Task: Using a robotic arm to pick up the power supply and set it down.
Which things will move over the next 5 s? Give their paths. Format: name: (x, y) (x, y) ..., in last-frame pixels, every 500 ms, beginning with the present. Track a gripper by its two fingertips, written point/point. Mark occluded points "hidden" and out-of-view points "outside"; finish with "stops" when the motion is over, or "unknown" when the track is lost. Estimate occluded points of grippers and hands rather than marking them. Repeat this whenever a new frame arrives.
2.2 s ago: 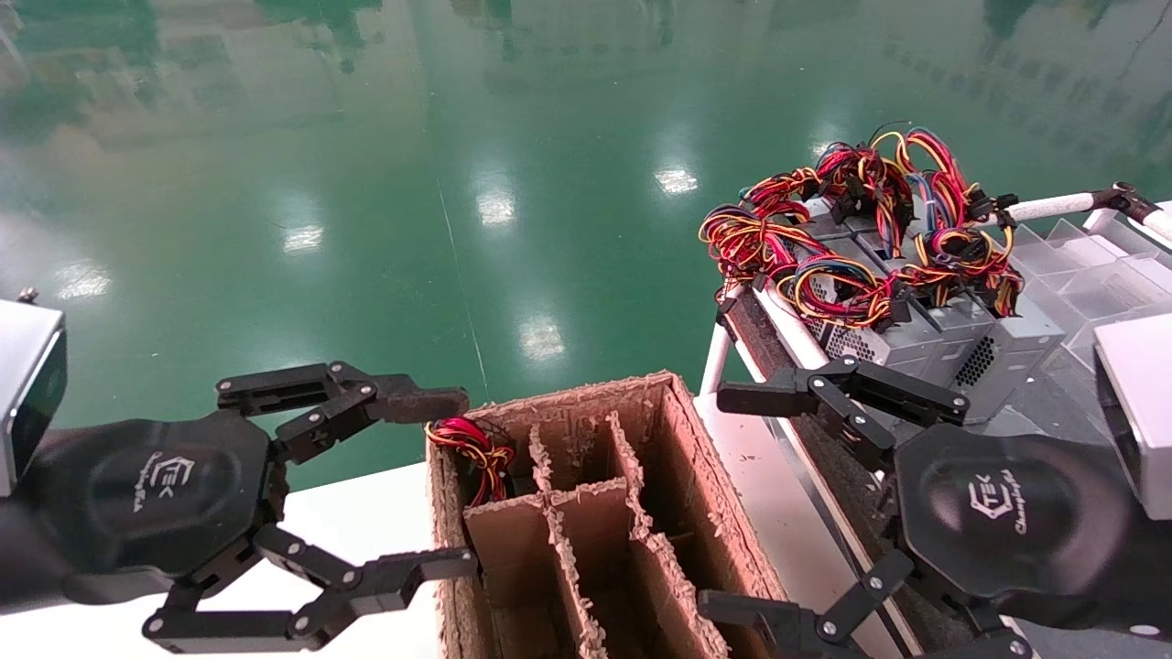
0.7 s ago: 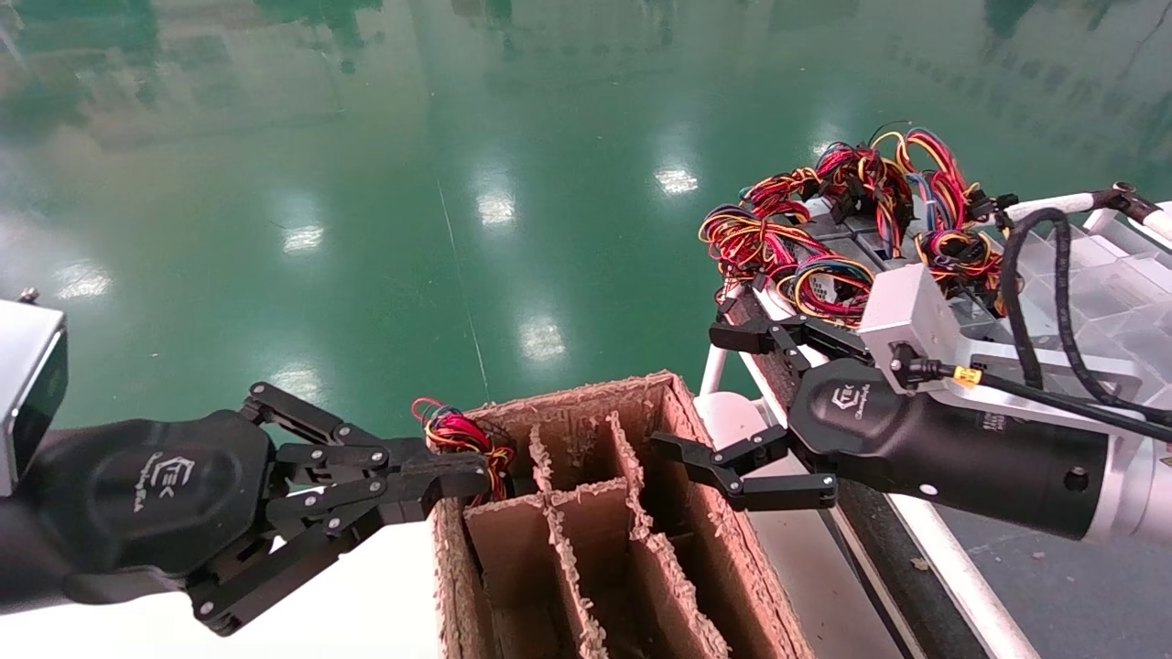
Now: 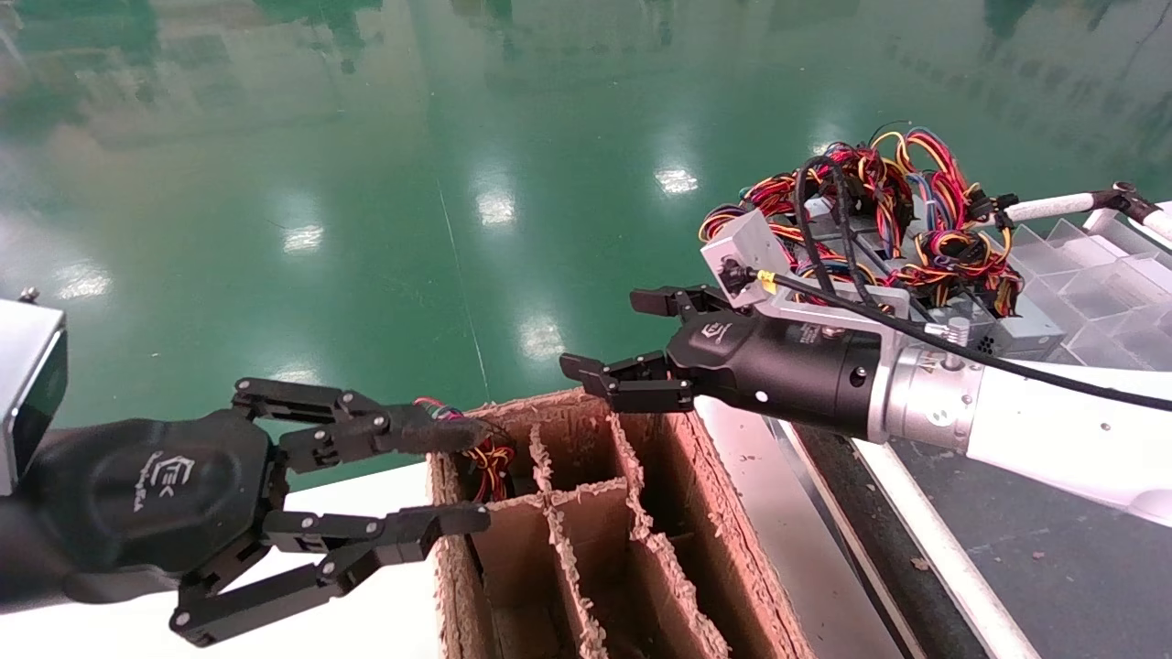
gray power supply with colored cables: (498, 502) (498, 502) (498, 502) (498, 502) (498, 502) (498, 502) (502, 490) (518, 439) (561, 350) (674, 289) (853, 279)
robot's left gripper: (485, 500)/(485, 451) (471, 545)/(472, 415) (451, 582)/(455, 392) (444, 591)/(450, 387) stops
robot's right gripper: (575, 379)/(626, 326) (518, 398)/(571, 353) (430, 451)/(486, 396) (408, 474)/(462, 415) (418, 467)/(457, 426) (436, 453)/(452, 438) (452, 427)/(459, 421) (485, 339)/(492, 334) (548, 210)/(556, 205) (669, 79)/(676, 75) (901, 40)/(906, 37)

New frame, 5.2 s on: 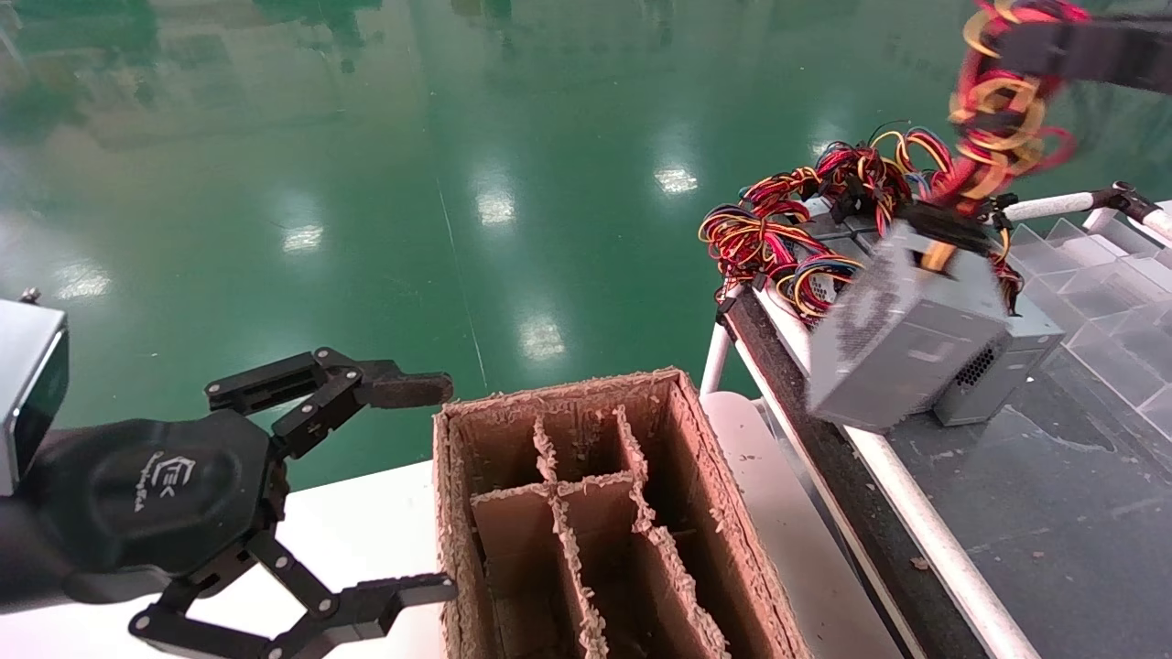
gray power supply with colored cables: (925, 275) (963, 328) (1002, 382) (1040, 436) (974, 376) (946, 370) stops
robot's right gripper: (995, 61)/(1000, 58) outside outside (1129, 288)/(1136, 285) (1017, 235)/(1024, 233) (959, 230)/(965, 228) (945, 234)/(952, 231) (962, 228)/(973, 224) (943, 185)/(969, 163) (872, 262)/(907, 206) (808, 359)/(839, 271)

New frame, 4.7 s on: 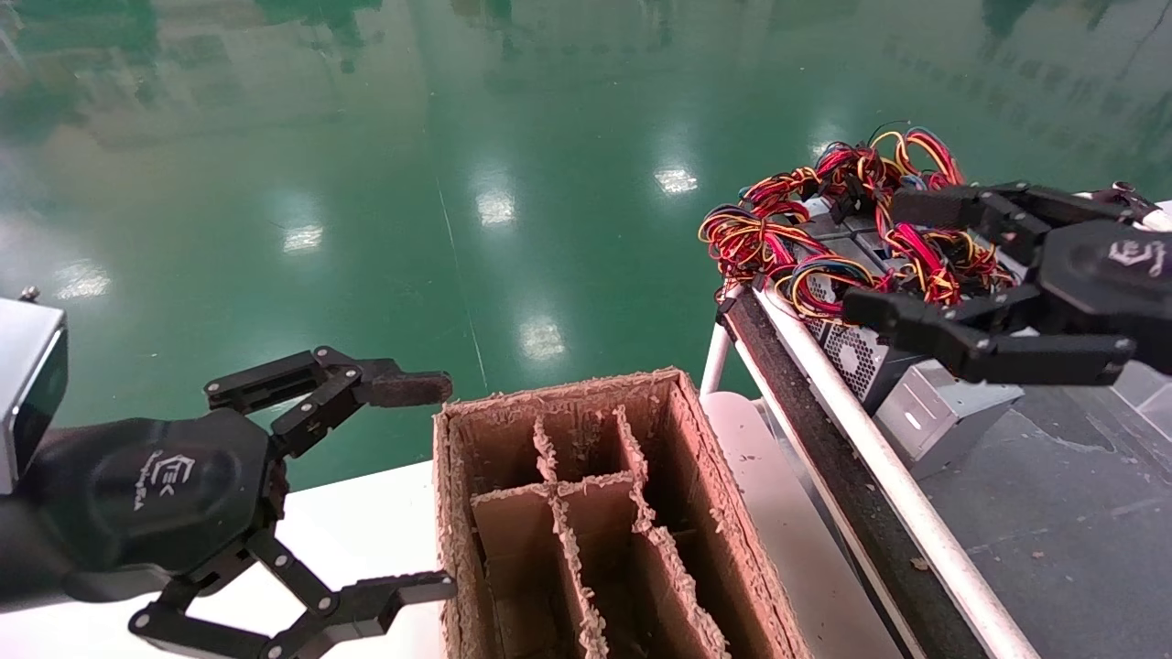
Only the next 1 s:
robot's right gripper: (845, 301)/(880, 231) (785, 400)/(812, 300) (734, 513)/(751, 378)

